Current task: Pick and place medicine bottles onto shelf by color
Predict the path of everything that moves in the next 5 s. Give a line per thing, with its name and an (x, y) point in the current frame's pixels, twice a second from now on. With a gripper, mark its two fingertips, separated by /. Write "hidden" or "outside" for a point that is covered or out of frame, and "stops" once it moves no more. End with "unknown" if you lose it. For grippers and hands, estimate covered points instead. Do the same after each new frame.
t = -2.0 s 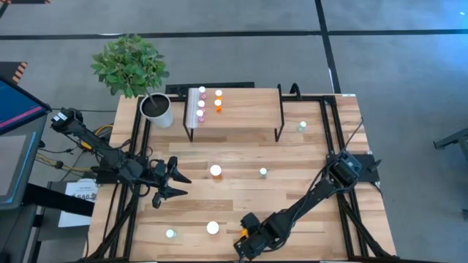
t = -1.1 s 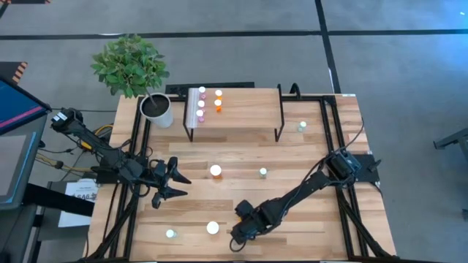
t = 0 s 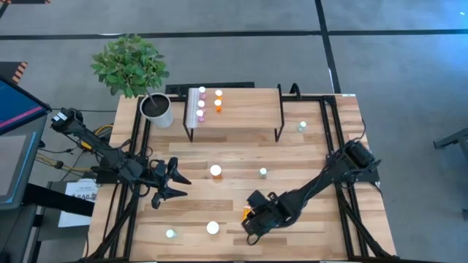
small orange medicine bottle: (246, 214) (245, 214) hidden hidden (240, 201) (222, 175) (217, 134) (218, 122) (219, 118) stops
robot's right gripper: (247, 217)/(253, 211) (244, 213)/(249, 209) (243, 214)/(249, 209) (245, 216)/(250, 210) (237, 206)/(240, 201) (218, 177)/(221, 172) (215, 138)/(217, 132) (215, 122)/(218, 118) (216, 120)/(218, 116) (216, 120)/(220, 114) (212, 120)/(215, 115)

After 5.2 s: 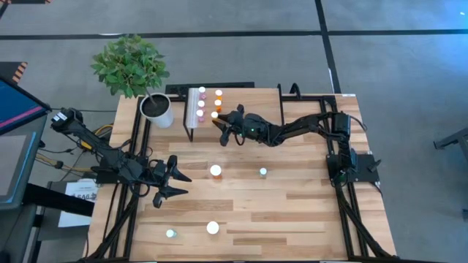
robot's right gripper: (212, 121)/(216, 115) (213, 119)/(217, 114) (213, 119)/(217, 114) (214, 116)/(218, 111) (214, 118)/(218, 112) (214, 118)/(220, 111) (222, 120)/(228, 112) (228, 149)/(231, 140) (249, 199)/(251, 189) (277, 166)/(282, 159) (297, 132)/(305, 130)

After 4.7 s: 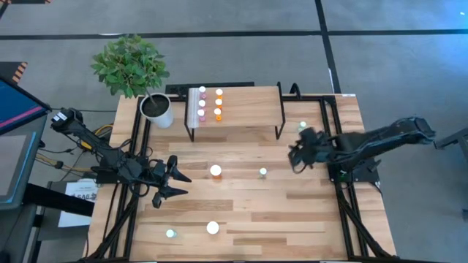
small green medicine bottle: (302, 126) (302, 126) hidden hidden hidden hidden hidden hidden (296, 113) (276, 101) (253, 91)
robot's right gripper: (288, 147)/(295, 142) (298, 128)/(308, 126) (296, 123)/(306, 123) (296, 124)/(305, 123) (298, 122)/(308, 122) (297, 124)/(306, 123) (297, 125)/(305, 124) (298, 123)/(304, 123) (298, 109)/(303, 108) (279, 94)/(284, 93) (249, 86)/(255, 83)

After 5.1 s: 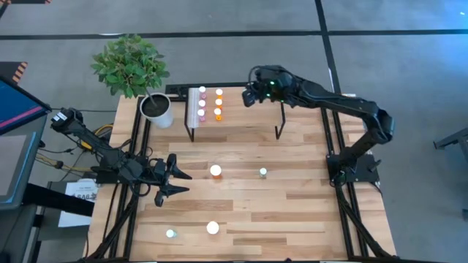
robot's right gripper: (245, 86)/(251, 83) (237, 93)/(242, 89) (239, 94)/(245, 90) (241, 92)/(246, 89) (241, 92)/(246, 88) (239, 94)/(244, 90) (239, 94)/(244, 90) (238, 95)/(244, 91) (248, 91)/(256, 89) (249, 92)/(257, 90) (251, 104)/(258, 101)

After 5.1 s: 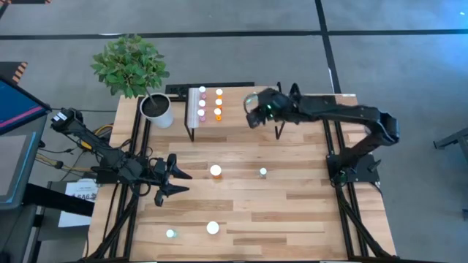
small green medicine bottle: (251, 98) (251, 98) hidden hidden hidden hidden hidden hidden hidden (252, 110) (251, 111)
robot's left gripper: (192, 179)/(189, 189) (195, 169)/(193, 179) (200, 172)/(199, 182) (201, 172)/(199, 182) stops
robot's right gripper: (252, 109)/(258, 105) (257, 105)/(263, 103) (257, 94)/(265, 94) (242, 94)/(253, 92) (243, 96)/(256, 93) (245, 98)/(258, 95) (243, 108)/(255, 102) (245, 104)/(257, 100) (252, 108)/(266, 108) (248, 109)/(261, 110) (245, 113)/(259, 114)

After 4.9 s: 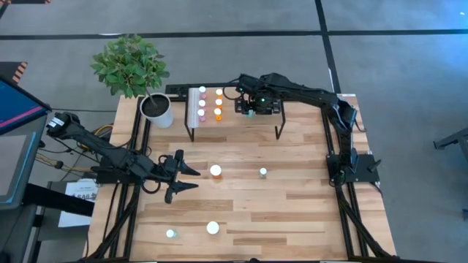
small green medicine bottle: (251, 111) (252, 111) (254, 112) hidden hidden (238, 93) (239, 94) (240, 93) stops
robot's right gripper: (246, 114)/(259, 115) (246, 113)/(259, 113) (249, 111)/(256, 111) (239, 102)/(244, 100) (234, 97)/(239, 94) (233, 98)/(237, 95) (235, 95)/(239, 92) (237, 95)/(241, 92) stops

